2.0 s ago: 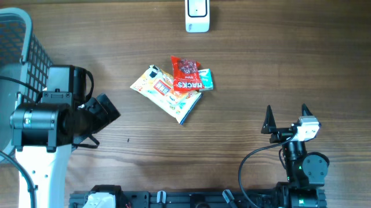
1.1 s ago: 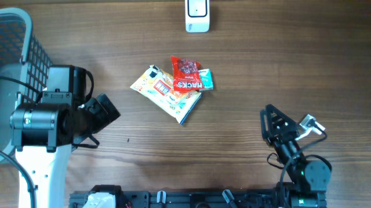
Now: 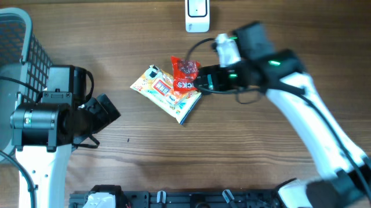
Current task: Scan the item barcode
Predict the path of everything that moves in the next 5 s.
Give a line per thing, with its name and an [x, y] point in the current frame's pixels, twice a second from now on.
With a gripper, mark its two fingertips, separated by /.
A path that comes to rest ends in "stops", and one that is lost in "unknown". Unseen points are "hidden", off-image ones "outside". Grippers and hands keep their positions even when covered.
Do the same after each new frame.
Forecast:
red Hacks candy bag: [186, 74] [186, 74] [186, 74] [186, 74] [188, 72] [189, 59] [195, 61] [203, 60] [211, 55] [212, 50] [211, 44]
small teal tissue pack: hidden [205, 80] hidden [205, 79] [209, 77] [212, 76] stops
robot's right gripper: [194, 84]/[221, 78] [174, 70]/[201, 61] [162, 80]/[185, 67] [172, 84]/[190, 65] [190, 72]/[192, 71] [187, 61]/[188, 61] [204, 59]/[204, 59] [194, 66]/[194, 67] [218, 54]/[218, 54] [219, 51]/[218, 51] [219, 47]/[218, 47]

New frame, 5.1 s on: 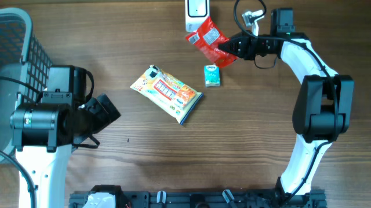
red Hacks candy bag: [211, 42] [214, 34] [237, 6] [208, 8] [201, 9] [286, 48] [354, 80] stops
robot's right gripper: [219, 45]/[218, 45] [219, 35]/[219, 35] [237, 17]/[238, 17] [198, 4]/[199, 4] [197, 8]/[197, 7] [329, 54]/[331, 54] [344, 70]/outside outside/[306, 6] [205, 64]/[227, 65] [213, 78]/[223, 79] [216, 79]/[217, 79]

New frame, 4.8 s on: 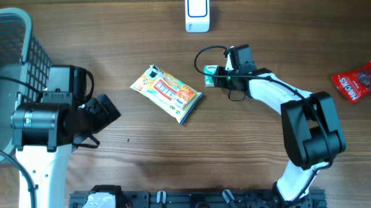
small teal tissue pack: [212, 76] [225, 72] [231, 74] [255, 90] hidden [238, 86] hidden hidden [217, 98] stops
robot's right gripper: [215, 78]/[219, 79] [233, 72]/[234, 72] [231, 77]/[231, 77] [260, 90]/[260, 91] [239, 85]/[239, 85] [229, 93]/[234, 90] [214, 80]/[230, 75] [234, 87]/[234, 87] [218, 92]/[232, 94] [221, 95]/[232, 96] [221, 96]/[227, 96]

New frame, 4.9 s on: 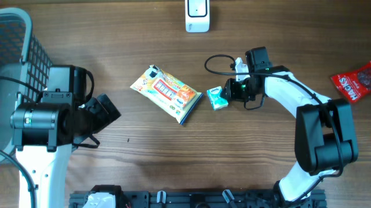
small teal tissue pack: [217, 98] [216, 99] [216, 73] [210, 59] [202, 50] [208, 41] [206, 32] [201, 45] hidden [203, 5] [208, 3]
robot's right gripper: [221, 95]/[227, 96] [223, 98]/[223, 98] [221, 73]/[221, 73] [211, 54]/[211, 54] [205, 52]/[205, 52] [215, 43]/[215, 43] [215, 36]/[215, 37] [208, 46]/[209, 46] outside [201, 4]/[201, 3] [207, 1]/[207, 0]

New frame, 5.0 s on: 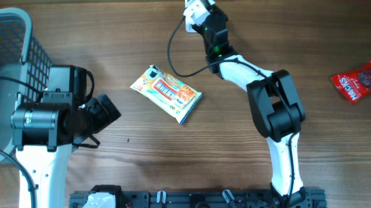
small teal tissue pack: [208, 3] [231, 4] [273, 21] [328, 50] [348, 61] stops
small orange tissue pack: [184, 96] [184, 96] [184, 96] [184, 96] [184, 96] [184, 96] [184, 97] [184, 98] [185, 97] [187, 91] [192, 67]
robot's right gripper: [207, 1]/[207, 0] [215, 2]/[215, 2] [325, 25]/[325, 25] [342, 51]/[364, 48] [291, 53]/[318, 52] [221, 59]/[243, 60] [180, 87]/[202, 91] [180, 97]/[194, 103] [185, 96]/[196, 101] [190, 99]/[191, 99] [206, 62]/[206, 62]

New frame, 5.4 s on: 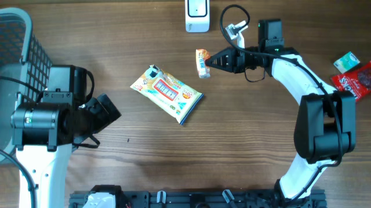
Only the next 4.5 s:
small orange tissue pack: [203, 64] [202, 60] [202, 39] hidden [190, 23] [198, 13] [200, 4] [308, 7] hidden hidden
robot's right gripper: [206, 63]/[206, 62] [205, 57]/[205, 57] [208, 40]/[208, 40] [231, 7]/[231, 6] [201, 4]/[201, 4] [198, 18]/[198, 18] outside outside [359, 48]/outside [313, 43]/[344, 38]

